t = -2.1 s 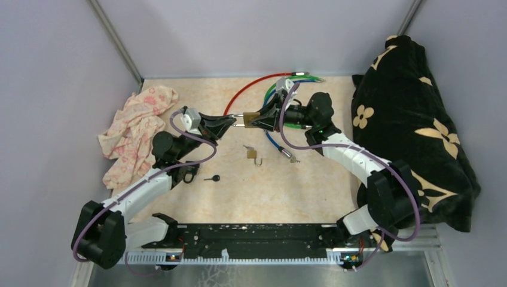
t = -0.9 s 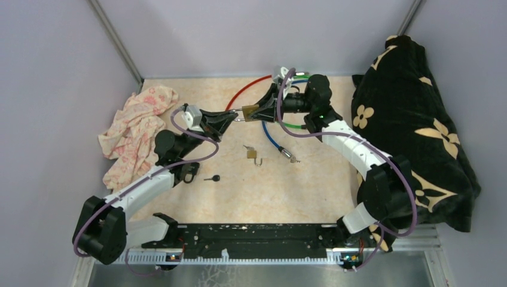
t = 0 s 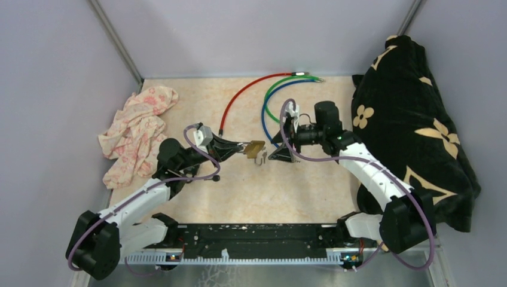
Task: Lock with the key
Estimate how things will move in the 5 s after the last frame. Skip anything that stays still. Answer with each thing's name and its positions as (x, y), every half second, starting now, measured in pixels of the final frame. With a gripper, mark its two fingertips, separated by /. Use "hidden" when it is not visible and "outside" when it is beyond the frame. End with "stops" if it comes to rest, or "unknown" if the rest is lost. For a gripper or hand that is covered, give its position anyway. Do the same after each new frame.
large brass padlock: (251, 147) (250, 149) (249, 150) (246, 150) (243, 152) (242, 156) stops
large padlock's silver keys: (265, 155) (262, 156) (261, 157) (259, 158) (258, 159) (256, 162) (256, 164) (256, 164) (256, 165) (263, 169) (270, 173)
robot's left gripper: (243, 145)/(243, 145) (242, 148)/(242, 148) (242, 147)/(242, 147) (235, 145)/(235, 145) (230, 148)/(230, 148) (230, 151)/(230, 151) (231, 153)/(231, 153) (232, 153)/(232, 153) (232, 154)/(232, 154) (231, 152)/(231, 152) (226, 141)/(226, 141)
robot's right gripper: (268, 156)/(271, 142) (262, 157)/(265, 144) (258, 152)/(258, 147) (259, 153)/(259, 152) (262, 154)/(262, 154) (259, 167)/(261, 152) (253, 164)/(253, 152) (251, 162)/(251, 159) (252, 163)/(252, 162) (257, 162)/(257, 161) (267, 171)/(267, 170)

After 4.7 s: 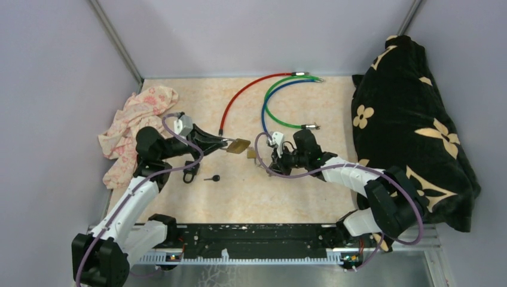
large brass padlock: (235, 145) (241, 164) (246, 191) stops
large padlock's silver keys: (271, 172) (269, 174) (269, 197) (269, 192) stops
small brass padlock: (253, 156) (253, 156) (253, 156) (253, 156) (253, 156) (253, 156) (253, 156) (254, 160) (252, 166) (248, 171) (246, 172)
small padlock's silver keys: (249, 147) (249, 147) (249, 147) (249, 147) (249, 147) hidden hidden (246, 162) (243, 163) (239, 171) hidden
robot's left gripper: (226, 141)/(226, 141) (235, 158)/(235, 158) (241, 180)/(242, 181) (229, 177)/(242, 181) (201, 157)/(215, 155) (191, 151)/(204, 147) (192, 153)/(205, 148) (195, 152)/(208, 149) (221, 150)/(225, 174) (244, 169)/(239, 183) (244, 170)/(242, 176)
robot's right gripper: (267, 170)/(267, 170) (267, 171)/(267, 170) (266, 196)/(267, 196) (264, 189)/(271, 186) (261, 154)/(275, 149) (247, 152)/(261, 147) (247, 158)/(257, 153) (248, 162)/(253, 160) (248, 166)/(251, 163) (242, 175)/(244, 170) (241, 177)/(243, 173)

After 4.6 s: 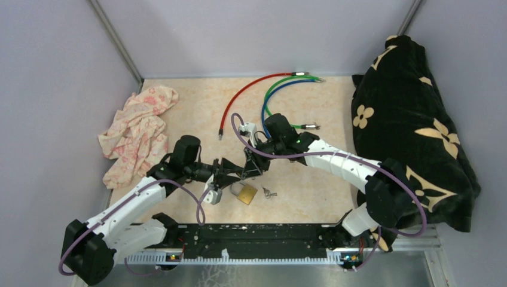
robot's right gripper: (242, 176)/(244, 172) (241, 177)/(243, 173) (242, 179)/(245, 170) (252, 183)/(254, 172) (251, 180)/(252, 172) (251, 176)/(252, 176) (249, 174)/(249, 174) (246, 171)/(246, 171) (248, 174)/(249, 164) (251, 174)/(252, 166) (250, 169)/(250, 169)

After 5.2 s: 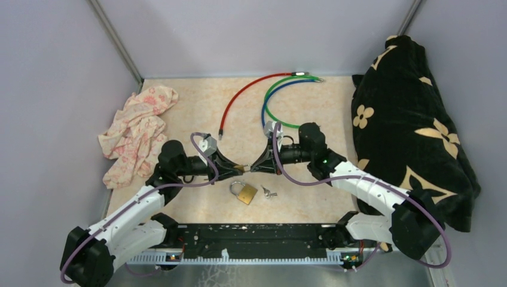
small brass padlock: (242, 168) (243, 172) (244, 174) (245, 172) (246, 170) (248, 172) (248, 173) (248, 173) (249, 172) stops

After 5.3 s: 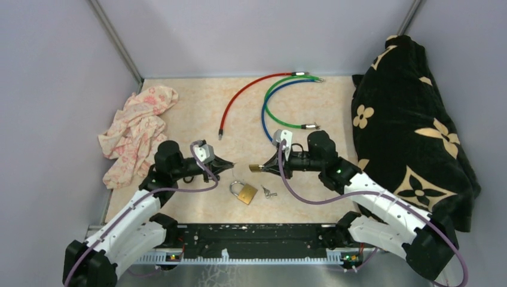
small brass padlock: (257, 168) (249, 163) (236, 164) (229, 165) stops
small padlock's silver keys: (234, 169) (220, 167) (217, 169) stops
blue cable lock: (280, 117) (280, 117) (280, 117) (280, 117) (280, 117) (280, 117) (280, 117) (278, 123) (275, 132) (267, 136) (258, 140)
robot's left gripper: (233, 165)/(233, 165) (217, 164)/(217, 164) (215, 166)/(215, 166) (215, 159)/(216, 177) (209, 141)/(225, 157) (192, 154)/(204, 149) (190, 153)/(202, 147) (190, 154)/(202, 148) (214, 158)/(225, 153) (251, 138)/(259, 135) (254, 139)/(255, 140)
robot's right gripper: (261, 167)/(261, 167) (251, 160)/(251, 160) (229, 162)/(230, 162) (232, 166)/(236, 165) (248, 150)/(259, 145) (268, 139)/(280, 133) (264, 141)/(271, 137) (270, 140)/(271, 139) (266, 148)/(266, 147) (253, 157)/(254, 156) (262, 145)/(270, 134)

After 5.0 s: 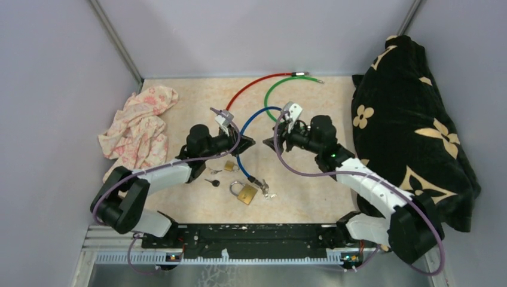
blue cable lock: (257, 140) (259, 143) (257, 140) (258, 137) (260, 132) (259, 131) (254, 115) (229, 103) (206, 117) (202, 117) (200, 117)
robot's left gripper: (254, 140)/(255, 141) (251, 142)/(252, 144) (252, 143)/(252, 145) (241, 146)/(248, 158) (239, 150)/(246, 161) (240, 154)/(247, 165) (245, 158)/(246, 159) (223, 124)/(224, 125) (211, 127)/(212, 128) (209, 126)/(210, 127) (208, 124)/(209, 125)
robot's right gripper: (264, 140)/(272, 128) (285, 125)/(297, 116) (288, 121)/(289, 120) (287, 108)/(289, 107) (288, 108)/(289, 107) (283, 109)/(284, 108) (281, 109)/(282, 108) (248, 70)/(249, 68) (216, 89)/(217, 87) (214, 92)/(215, 90) (211, 95)/(212, 92)

